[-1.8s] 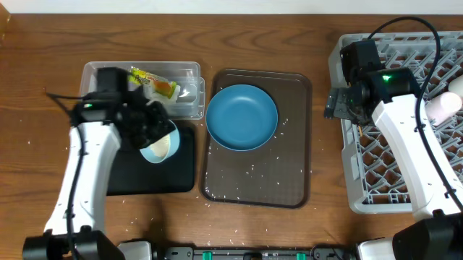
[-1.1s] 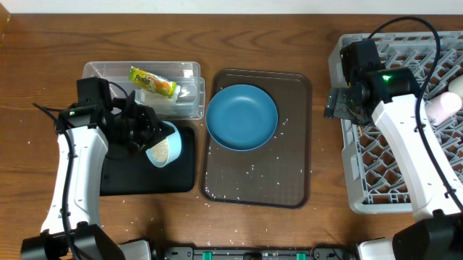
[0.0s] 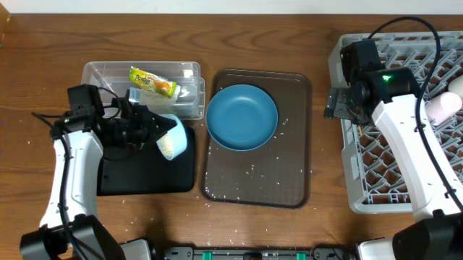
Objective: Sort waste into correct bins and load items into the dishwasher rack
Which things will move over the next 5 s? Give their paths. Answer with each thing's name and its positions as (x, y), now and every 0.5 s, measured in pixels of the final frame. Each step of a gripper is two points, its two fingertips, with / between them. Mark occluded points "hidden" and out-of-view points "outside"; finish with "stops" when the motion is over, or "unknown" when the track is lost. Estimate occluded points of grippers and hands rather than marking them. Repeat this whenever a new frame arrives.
light blue bowl: (171, 137) (161, 139) (160, 137) (157, 135) (159, 134) (145, 134) (150, 144) (153, 147) (153, 146) (155, 146) (157, 147)
white rice: (166, 146) (155, 149) (151, 162) stops
robot's left gripper: (174, 123)/(175, 123) (161, 124)/(161, 123) (157, 128)/(157, 127) (153, 123)/(153, 123) (152, 121)/(152, 121) (139, 122)/(139, 122) (146, 134)/(146, 133) (149, 136)/(149, 136) (148, 135)/(148, 135) stops

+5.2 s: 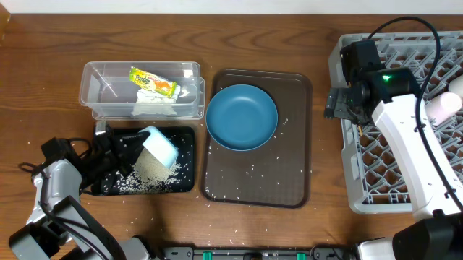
light blue bowl: (158, 147) (158, 147) (166, 150) (191, 154) (225, 165) (238, 179) stops
robot's left gripper: (148, 133)/(148, 132) (147, 132)/(147, 132) (170, 139)/(170, 139) (207, 163)/(208, 163) (249, 179)/(250, 179) (254, 186)/(255, 186) (251, 182)/(260, 184) (203, 158)/(225, 156) (122, 169)/(144, 151) (91, 151)/(111, 125) (80, 164)/(103, 134)
robot's right gripper: (336, 110)/(377, 118) (336, 110)/(377, 118) (336, 110)/(377, 118) (336, 110)/(377, 118) (336, 110)/(377, 118) (336, 110)/(377, 118) (336, 110)/(377, 118) (336, 110)/(377, 118) (336, 110)/(377, 118) (308, 101)/(344, 110) (234, 120)/(268, 109)

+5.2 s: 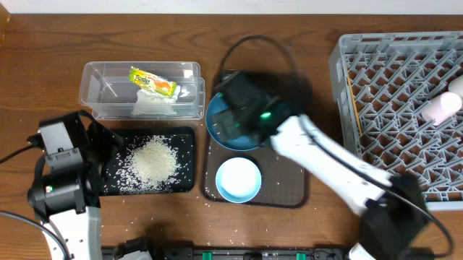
light blue bowl: (238, 180) (238, 180) (238, 180) (238, 180) (238, 180) (238, 180) (238, 180) (239, 180) (270, 161) (321, 127) (356, 114)
robot's right gripper: (217, 124)/(249, 109) (206, 134)/(230, 120) (209, 135)/(229, 124) (248, 101)/(282, 100) (227, 155)/(254, 145) (204, 190)/(228, 177) (217, 194)/(229, 188) (219, 195)/(226, 191) (225, 193)/(225, 193) (266, 133)/(266, 133) (385, 102)/(385, 102)

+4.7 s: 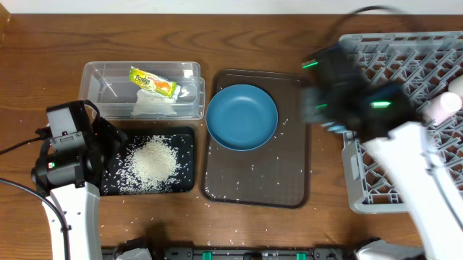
light blue bowl: (341, 114) (366, 114) (391, 115) (412, 116) (416, 125) (414, 139) (411, 147) (409, 148) (406, 150) (404, 152) (404, 155)
robot's right gripper: (325, 102)/(325, 102) (403, 109)/(403, 109) (424, 106)/(424, 106) (410, 111)/(410, 111) (408, 119)/(408, 123) (417, 124)/(429, 150) (447, 133)/(447, 133) (432, 125)/(432, 125) (421, 144)/(421, 144) (428, 149)/(428, 149) (402, 119)/(413, 130)

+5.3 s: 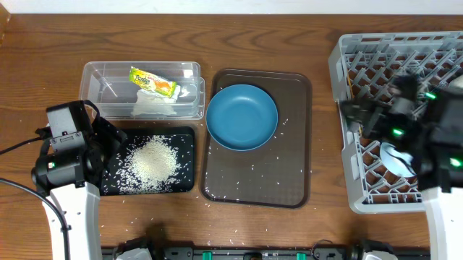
dark blue plate: (242, 118) (242, 118) (242, 118) (242, 118) (249, 122) (255, 125) stops
robot's right gripper: (332, 103)/(358, 109) (237, 97)/(274, 84) (219, 112)/(233, 105) (239, 136)/(239, 136) (279, 136)/(279, 136) (300, 124)/(300, 124) (241, 112)/(278, 102) (207, 140)/(233, 128) (215, 153)/(233, 141) (216, 153)/(233, 141) (222, 135)/(245, 124)

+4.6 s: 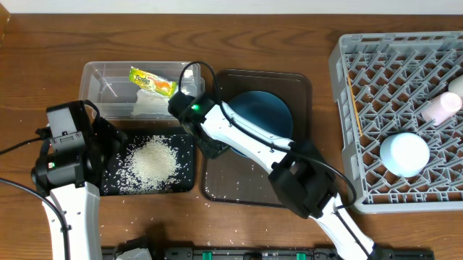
robot's right gripper: (221, 151)/(231, 144) (224, 124)/(259, 110) (274, 100)/(312, 97) (265, 117)/(298, 118) (234, 129)/(264, 126) (204, 144)/(235, 134) (205, 146)/(236, 133) (211, 151)/(243, 139) (210, 150)/(242, 139) (222, 138)/(256, 132) (229, 126)/(261, 121)

